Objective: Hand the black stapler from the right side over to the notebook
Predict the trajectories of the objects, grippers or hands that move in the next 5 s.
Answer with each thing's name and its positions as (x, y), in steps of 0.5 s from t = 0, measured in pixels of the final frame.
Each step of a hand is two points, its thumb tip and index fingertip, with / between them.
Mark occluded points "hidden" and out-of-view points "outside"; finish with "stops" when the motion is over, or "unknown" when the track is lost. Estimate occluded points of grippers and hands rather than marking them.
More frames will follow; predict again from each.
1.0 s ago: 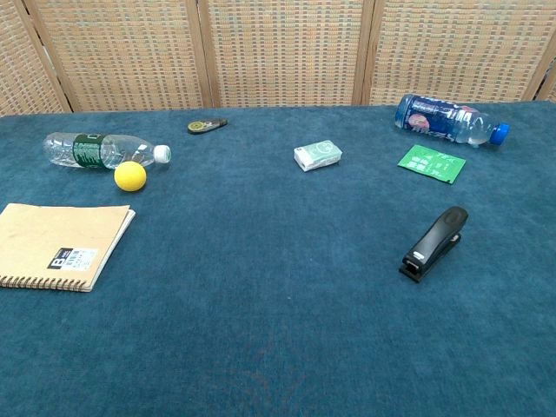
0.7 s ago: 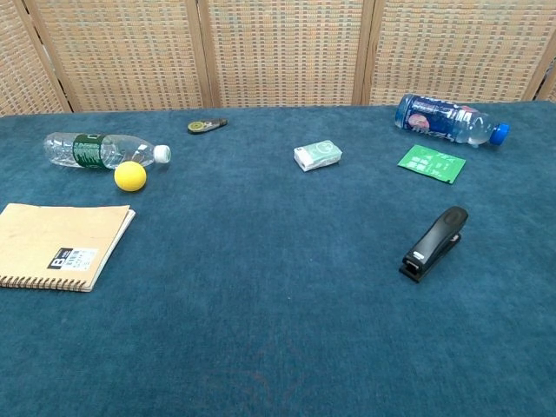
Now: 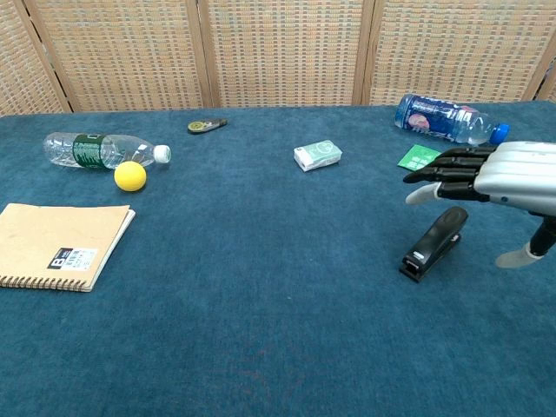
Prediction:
black stapler: (434, 244) (434, 244) (425, 237) (355, 192) (298, 189) (277, 212) stops
right robot hand: (499, 262)/(407, 201) (458, 272)/(387, 243) (423, 255)/(390, 240) (348, 207)/(322, 188) (284, 202)/(268, 180) (265, 233)/(248, 207) (272, 221)/(242, 162) (379, 157)/(338, 81) (474, 138)/(436, 47) outside outside
left robot hand: outside outside outside outside outside outside outside outside outside (161, 198)/(191, 111) (260, 226)/(275, 159)

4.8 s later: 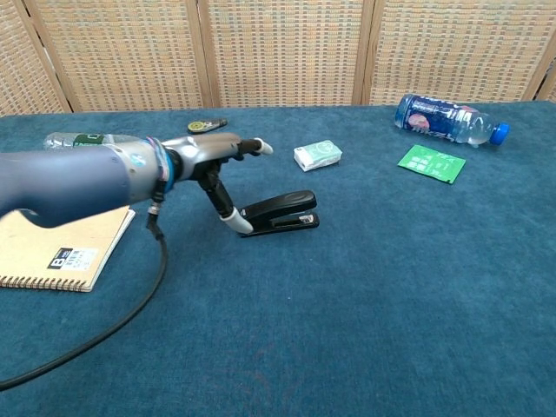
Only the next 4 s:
black stapler: (278, 214) (278, 212) (277, 209) (272, 195) (177, 159) (17, 187) (31, 213) (41, 230) (41, 230)
left robot hand: (251, 230)/(271, 151) (273, 219)/(280, 171) (292, 209)/(288, 187) (289, 195)/(284, 172) (190, 160)/(189, 133) (18, 188)/(23, 162) (36, 213)/(40, 187) (48, 229)/(53, 202) (44, 248)/(69, 162)

